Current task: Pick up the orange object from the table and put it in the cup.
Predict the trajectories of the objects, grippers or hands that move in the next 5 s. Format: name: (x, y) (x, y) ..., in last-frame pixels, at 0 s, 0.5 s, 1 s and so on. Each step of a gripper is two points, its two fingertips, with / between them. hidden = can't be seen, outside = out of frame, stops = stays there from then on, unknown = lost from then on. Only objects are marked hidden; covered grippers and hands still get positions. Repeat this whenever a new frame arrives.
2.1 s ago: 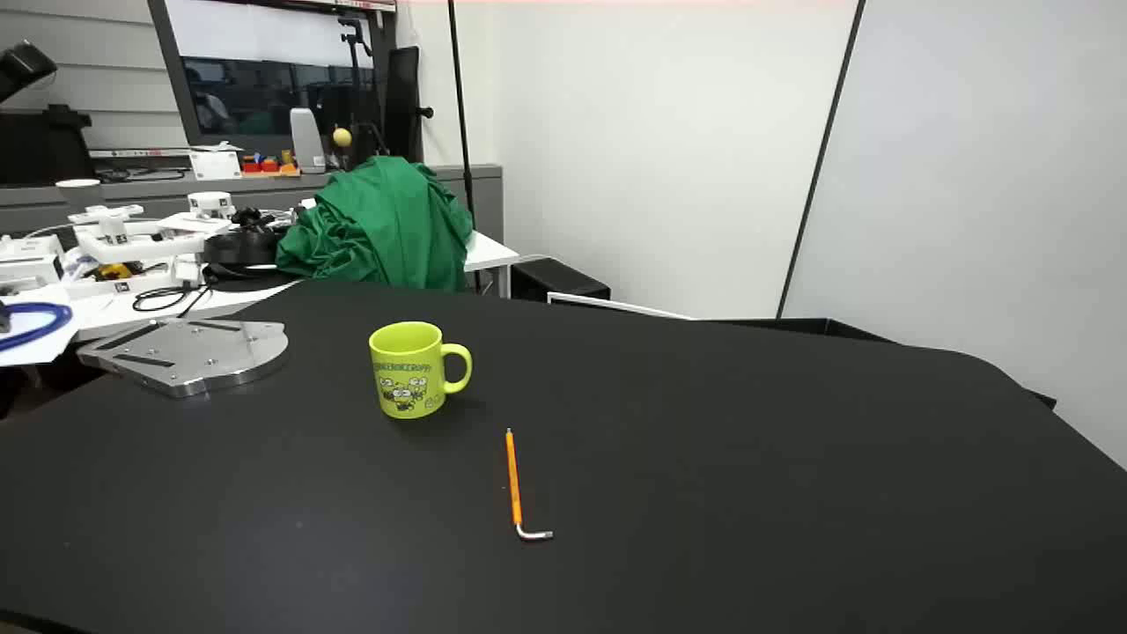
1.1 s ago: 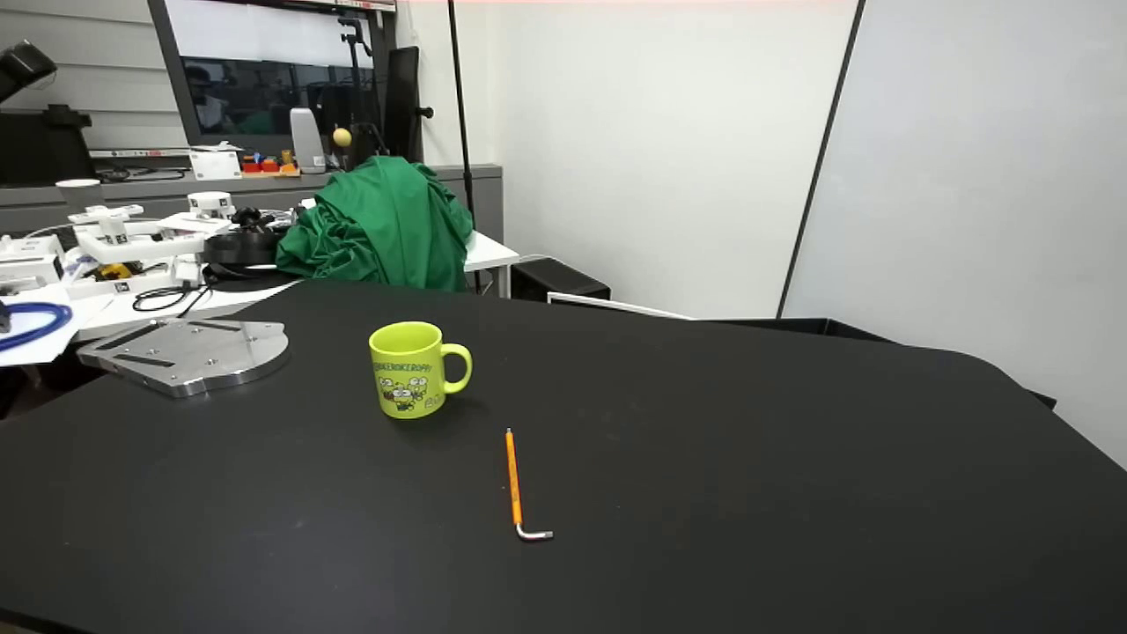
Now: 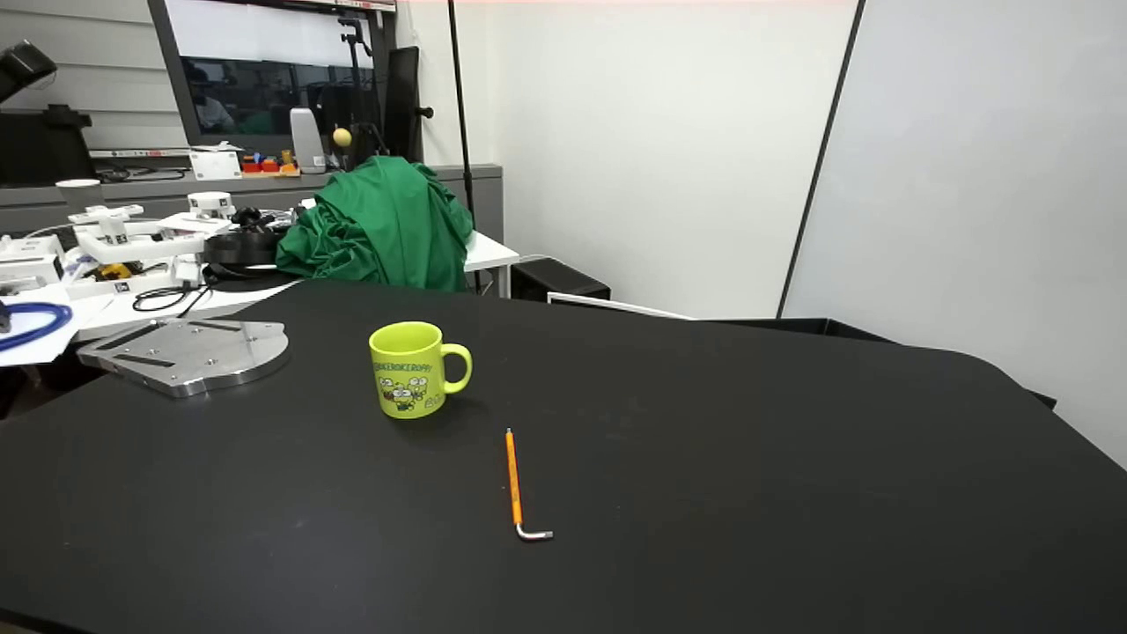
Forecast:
robot gripper: outside outside (271, 27)/(407, 36) (315, 57)/(447, 67) (332, 75)/(463, 83) (440, 178)/(562, 178) (481, 281)/(591, 284) (482, 341)/(584, 347) (470, 363)/(571, 367) (448, 439)/(552, 441) (460, 464)/(558, 460)

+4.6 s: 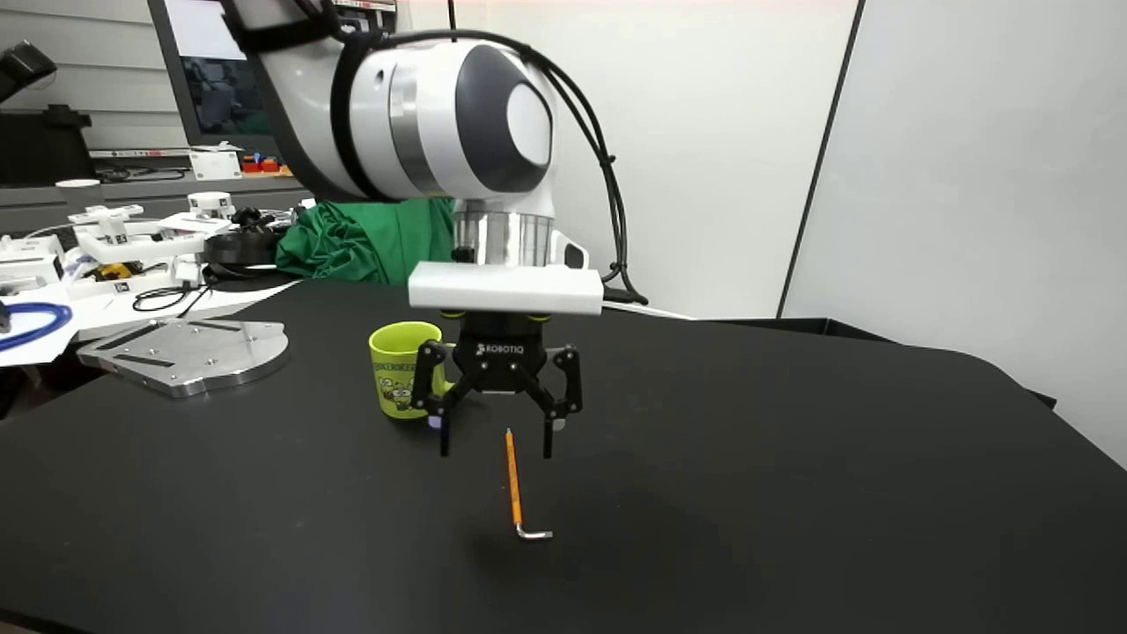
orange hex key: (516, 486) (516, 486) (516, 486) (516, 486) (516, 486) (516, 486) (519, 487) (521, 492) (514, 494) (479, 483) (445, 466)
robot gripper: (444, 456)/(548, 458) (464, 466)/(561, 461) (481, 472)/(572, 463) (480, 462)/(569, 459) (474, 461)/(562, 461) (477, 469)/(552, 469) (498, 471)/(537, 471) (516, 471)/(530, 472) (514, 473)/(528, 475) (489, 468)/(502, 475) (461, 461)/(472, 473)

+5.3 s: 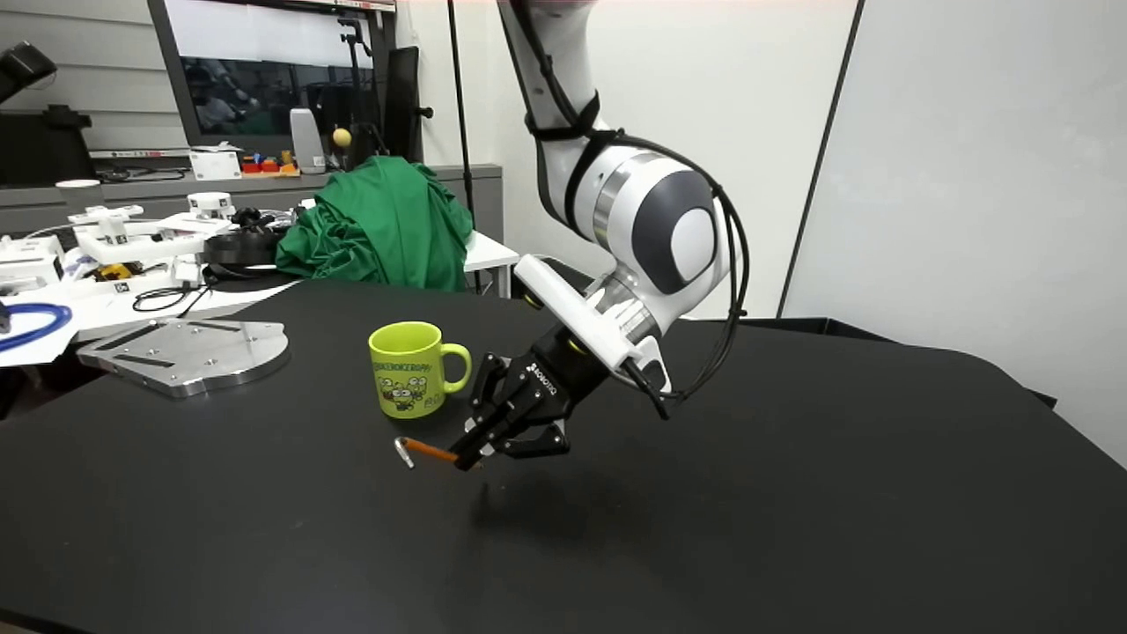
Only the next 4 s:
orange hex key: (433, 453) (430, 367) (438, 322) (420, 284) (401, 268) (393, 284) (386, 305) (388, 328) (390, 351)
robot gripper: (453, 454)/(461, 468) (444, 381)/(451, 397) (448, 340)/(455, 354) (428, 300)/(435, 314) (406, 284)/(412, 298) (397, 298)/(402, 313) (390, 316)/(395, 332) (391, 296)/(401, 325) (394, 269)/(408, 313)

